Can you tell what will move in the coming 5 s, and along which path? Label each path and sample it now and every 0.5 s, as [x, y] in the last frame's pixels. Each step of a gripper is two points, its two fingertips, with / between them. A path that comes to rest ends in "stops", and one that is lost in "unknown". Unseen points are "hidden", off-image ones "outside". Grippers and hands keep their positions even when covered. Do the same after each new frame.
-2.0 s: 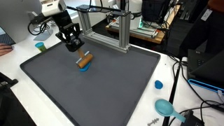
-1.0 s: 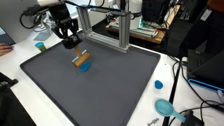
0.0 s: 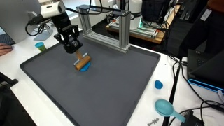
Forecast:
wooden roller with black grip block: [79, 56] [79, 56] [79, 56] [79, 56] [79, 56] [79, 56] [79, 57] [79, 57] [80, 57] [81, 57] [91, 61]
gripper: [72, 49]/[77, 45] [73, 49]/[78, 45] [72, 49]/[78, 45] [72, 50]/[77, 46] [72, 50]/[77, 46] [72, 50]/[78, 46] [72, 50]/[78, 46] [72, 51]/[78, 47] [73, 51]/[78, 47] [74, 51]/[79, 47] [83, 54]/[87, 50]

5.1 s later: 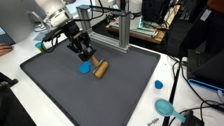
wooden roller with black grip block: [95, 62] [94, 62] [90, 56] [79, 58] [78, 59] [82, 61] [80, 59] [79, 58] [78, 56] [79, 55] [79, 54]
gripper: [87, 56]/[91, 52] [86, 56]/[91, 52] [83, 48]/[89, 44] [71, 48]/[80, 46] [71, 50]/[80, 48] [76, 52]/[84, 50] [73, 47]/[81, 44] [70, 47]/[79, 45] [72, 50]/[80, 48] [73, 49]/[80, 47] [72, 46]/[79, 44]

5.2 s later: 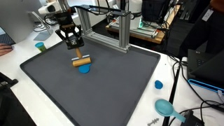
wooden roller with black grip block: [79, 54] [79, 54] [79, 56] [81, 59] [81, 59] [82, 60] [83, 61] [84, 52] [85, 38] [88, 29] [94, 30]
gripper: [72, 46]/[79, 44] [72, 46]/[79, 44] [72, 48]/[79, 46] [74, 52]/[81, 49] [74, 53]/[81, 50] [75, 54]/[82, 50] [76, 54]/[82, 50] [78, 53]/[85, 49] [80, 29]/[91, 28] [81, 13]/[91, 14] [89, 18]/[96, 19]

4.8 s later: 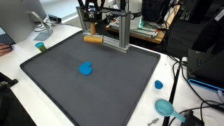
wooden roller with black grip block: [93, 29] [95, 31] [97, 25] [100, 19] [102, 19] [104, 17] [103, 15] [104, 15] [108, 17] [110, 17] [112, 17]
gripper: [88, 18]/[96, 19] [90, 19]/[98, 20] [93, 10]/[102, 10] [95, 4]/[103, 5] [97, 4]/[106, 5] [101, 3]/[108, 3] [98, 1]/[104, 2] [100, 2]/[107, 3] [103, 5]/[110, 6] [106, 5]/[112, 7] [108, 3]/[115, 5]

